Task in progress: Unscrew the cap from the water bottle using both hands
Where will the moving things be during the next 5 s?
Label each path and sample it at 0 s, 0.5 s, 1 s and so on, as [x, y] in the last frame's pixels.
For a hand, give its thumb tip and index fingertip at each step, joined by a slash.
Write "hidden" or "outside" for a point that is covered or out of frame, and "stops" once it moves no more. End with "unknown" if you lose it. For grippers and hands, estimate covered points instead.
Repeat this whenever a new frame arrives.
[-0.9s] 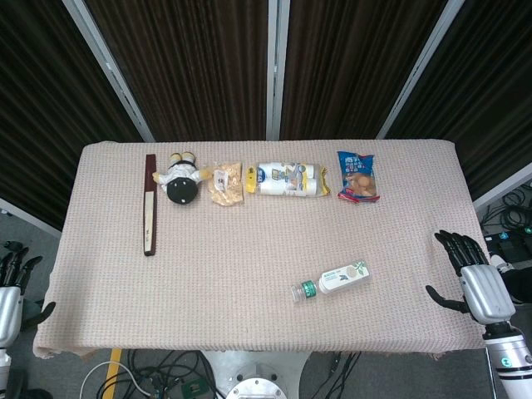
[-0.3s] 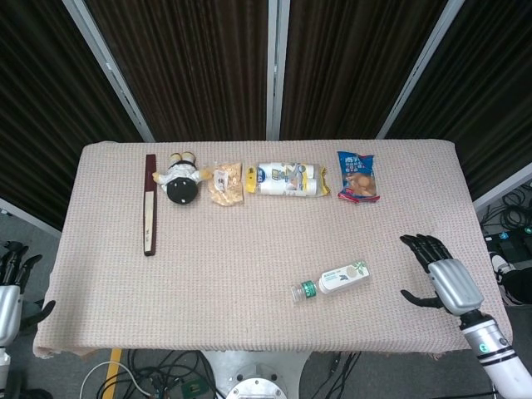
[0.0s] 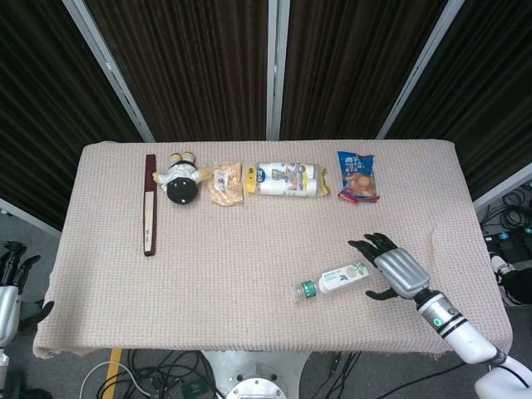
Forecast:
clear plastic bottle with green and white label: [333, 280] [333, 280] [332, 280] [320, 273] [292, 261] [263, 254] [258, 253] [255, 254] stops
white bottle cap: [295, 293] [295, 293] [294, 293] [281, 281] [252, 264] [221, 253] [216, 253] [213, 254] stops
left robot hand: [53, 303]/[40, 256] [50, 304]/[36, 259] [49, 304]/[35, 259] [70, 294]/[61, 248] [131, 269]/[136, 222] [181, 262]/[189, 214] [200, 263]/[208, 213] [211, 265]/[219, 214] [212, 266]/[220, 215] [211, 266]/[219, 215] [215, 268]/[224, 217]
right robot hand: [366, 293]/[348, 242] [347, 295]/[327, 259] [342, 292]/[327, 265] [328, 284]/[318, 259] [299, 275]/[292, 247] [268, 269]/[263, 239] [264, 269]/[258, 239] [261, 269]/[255, 240] stops

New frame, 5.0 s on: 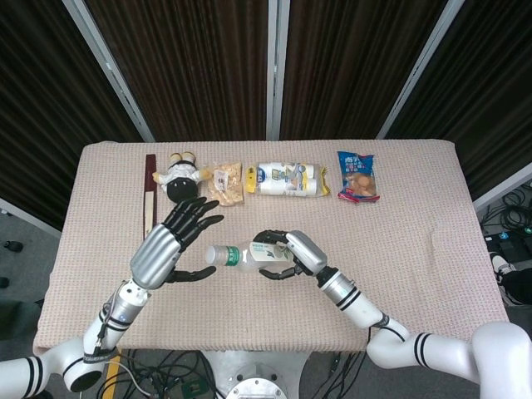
clear plastic bottle with green and white label: [253, 255] [253, 256] [254, 254] [252, 256] [257, 256] [256, 257] [255, 257] [254, 258] [254, 258] [268, 255] [295, 247]
white bottle cap: [210, 255] [211, 256] [212, 254] [209, 256] [214, 256] [214, 258] [212, 259] [211, 259] [210, 259] [193, 249] [180, 261]
left robot hand: [215, 268]/[224, 217] [214, 268]/[223, 217] [214, 269]/[221, 218] [215, 269]/[223, 218] [207, 273]/[216, 232] [207, 271]/[217, 243] [209, 271]/[221, 246] [209, 270]/[220, 249] [209, 269]/[219, 250] [190, 260]/[198, 241] [177, 270]/[185, 252]
right robot hand: [259, 271]/[254, 241] [260, 272]/[254, 241] [261, 270]/[255, 240] [259, 271]/[253, 241] [264, 272]/[257, 242] [263, 273]/[256, 243] [263, 273]/[255, 243] [262, 273]/[254, 243] [262, 273]/[255, 244] [276, 269]/[269, 241] [305, 262]/[297, 235]

